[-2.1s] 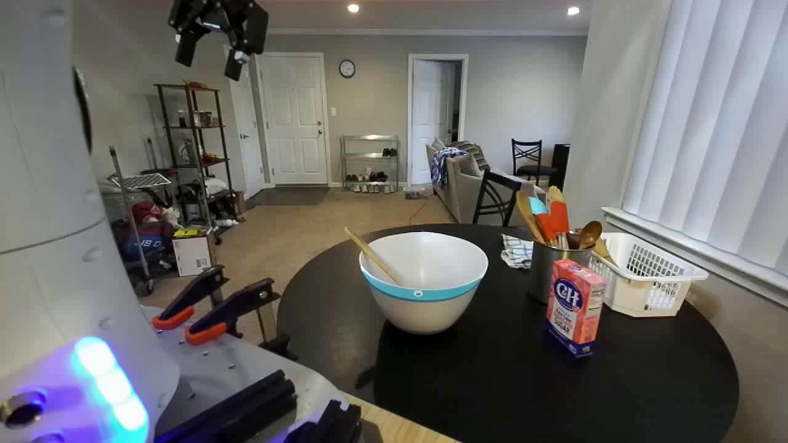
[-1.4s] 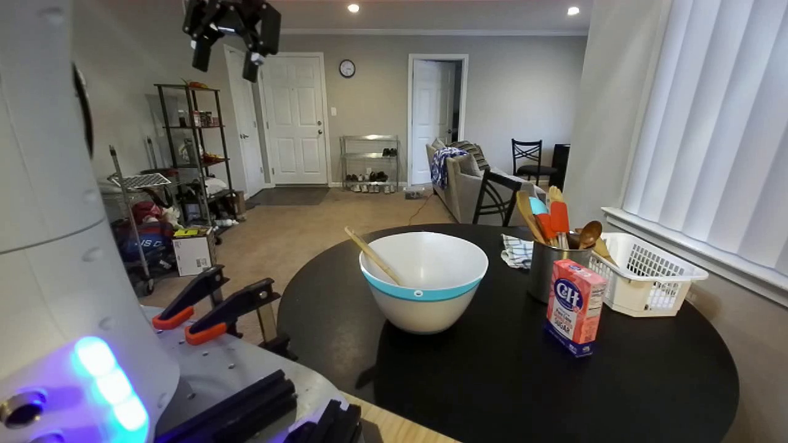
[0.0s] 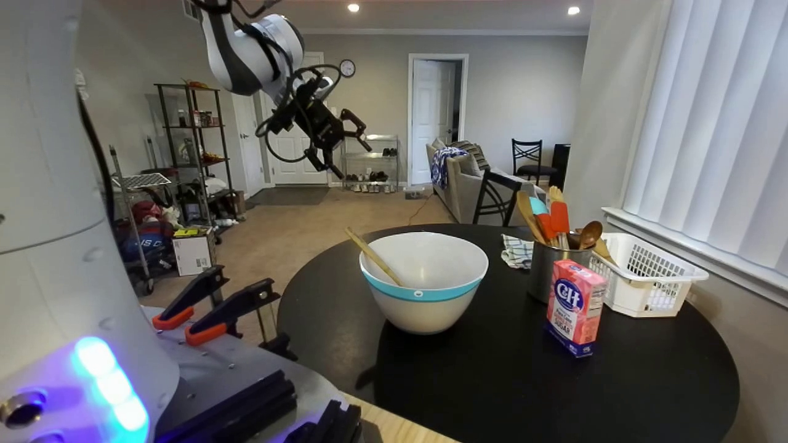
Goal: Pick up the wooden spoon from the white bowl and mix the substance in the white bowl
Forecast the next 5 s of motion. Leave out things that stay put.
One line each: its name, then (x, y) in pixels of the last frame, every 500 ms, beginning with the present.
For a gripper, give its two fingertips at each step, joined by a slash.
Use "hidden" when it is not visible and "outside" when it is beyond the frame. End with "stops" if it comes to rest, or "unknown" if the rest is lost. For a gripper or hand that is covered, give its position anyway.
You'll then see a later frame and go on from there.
gripper: (370, 151)/(345, 176) (370, 152)/(345, 177) (378, 174)/(352, 199) (375, 213)/(348, 232) (370, 212)/(343, 228) (376, 216)/(349, 233) (383, 230)/(356, 248) (392, 221)/(369, 243) (385, 223)/(363, 247) (384, 223)/(362, 248) (366, 226)/(345, 252)

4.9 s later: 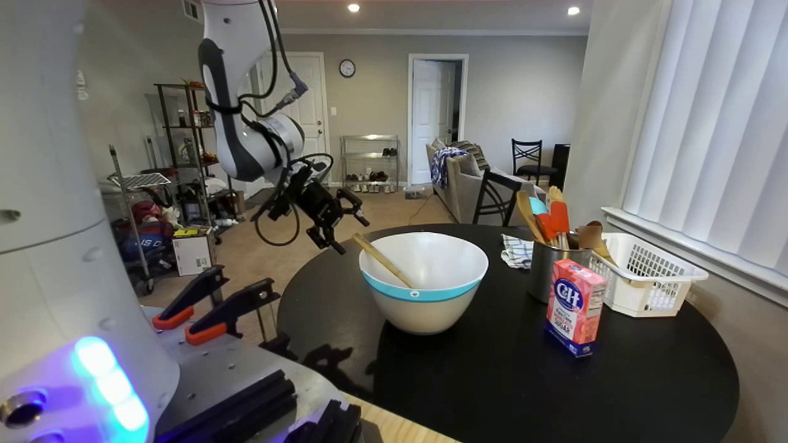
gripper: (368, 226)/(347, 251) (366, 228)/(346, 254) (374, 229)/(356, 254) (378, 232)/(366, 249) (374, 239)/(371, 243) (372, 237)/(367, 244) (373, 228)/(359, 246) (374, 224)/(356, 248) (378, 231)/(362, 253) (375, 238)/(367, 248) (369, 235)/(367, 238)

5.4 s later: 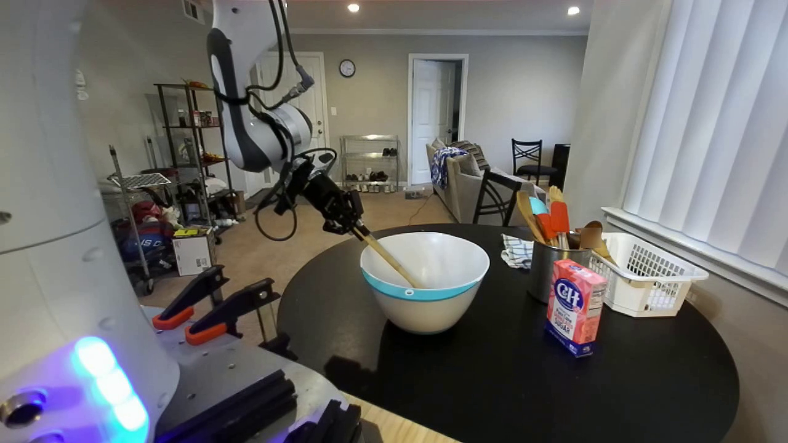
wooden spoon: (395, 265) (411, 258) (409, 255) (409, 259) (407, 257) (390, 253) (388, 250) (399, 252) (399, 259) (396, 268) (394, 275)
white bowl with blue handle: (425, 281) (425, 281) (425, 281) (425, 281) (424, 281) (417, 281) (419, 283) (420, 283) (426, 285) (433, 286) (439, 288)
gripper: (368, 235)/(366, 238) (383, 219)/(380, 222) (394, 208)/(391, 210) (400, 215)/(397, 215) (399, 213)/(397, 212) (379, 207)/(376, 206) (379, 206)/(376, 206) (385, 206)/(383, 206) (388, 219)/(387, 219) (365, 240)/(363, 241) (362, 236)/(360, 237)

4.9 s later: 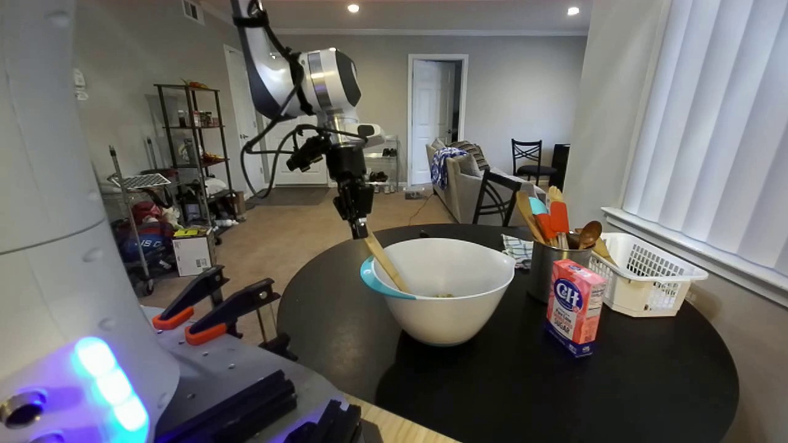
wooden spoon: (394, 276) (395, 269) (396, 262) (404, 264) (411, 265) (408, 264) (384, 257) (386, 254) (394, 254) (394, 258) (373, 263)
white bowl with blue handle: (440, 288) (437, 289) (435, 289) (435, 289) (435, 289) (434, 289) (433, 289) (423, 284) (414, 280) stops
gripper: (362, 238)/(360, 239) (359, 224)/(357, 224) (363, 222)/(361, 222) (368, 224)/(367, 223) (379, 225)/(379, 224) (379, 233)/(379, 233) (344, 220)/(346, 220) (350, 217)/(351, 215) (352, 222)/(352, 221) (354, 229)/(355, 228) (333, 226)/(333, 225)

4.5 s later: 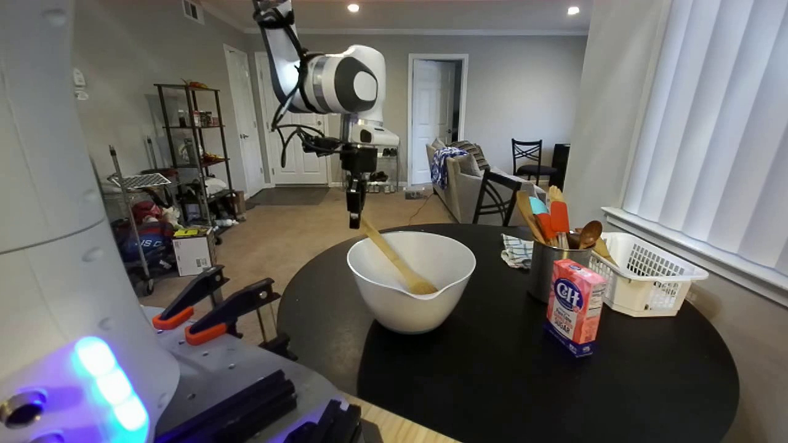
wooden spoon: (395, 257) (373, 264) (371, 251) (377, 252) (371, 256) (363, 261) (362, 250) (371, 250) (374, 253) (360, 249) (360, 243)
white bowl with blue handle: (411, 279) (411, 279) (403, 278) (400, 276) (398, 277) (398, 279) (391, 278) (385, 275) (390, 272) stops
gripper: (354, 229)/(355, 227) (334, 227)/(335, 226) (331, 213)/(331, 212) (336, 217)/(336, 216) (347, 224)/(347, 223) (326, 224)/(327, 224) (325, 214)/(325, 213) (332, 220)/(332, 219) (340, 226)/(339, 225) (323, 216)/(323, 216) (323, 207)/(323, 206)

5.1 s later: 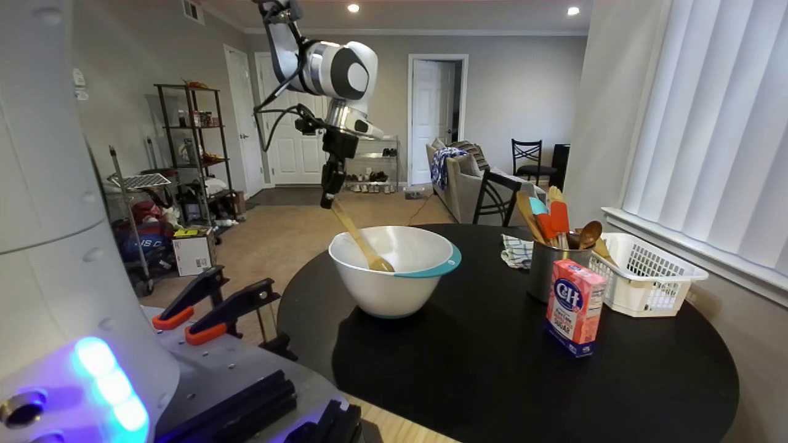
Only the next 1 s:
wooden spoon: (361, 241) (376, 245) (363, 258)
gripper: (326, 208)/(325, 207) (338, 215)/(337, 215) (330, 222)/(330, 222)

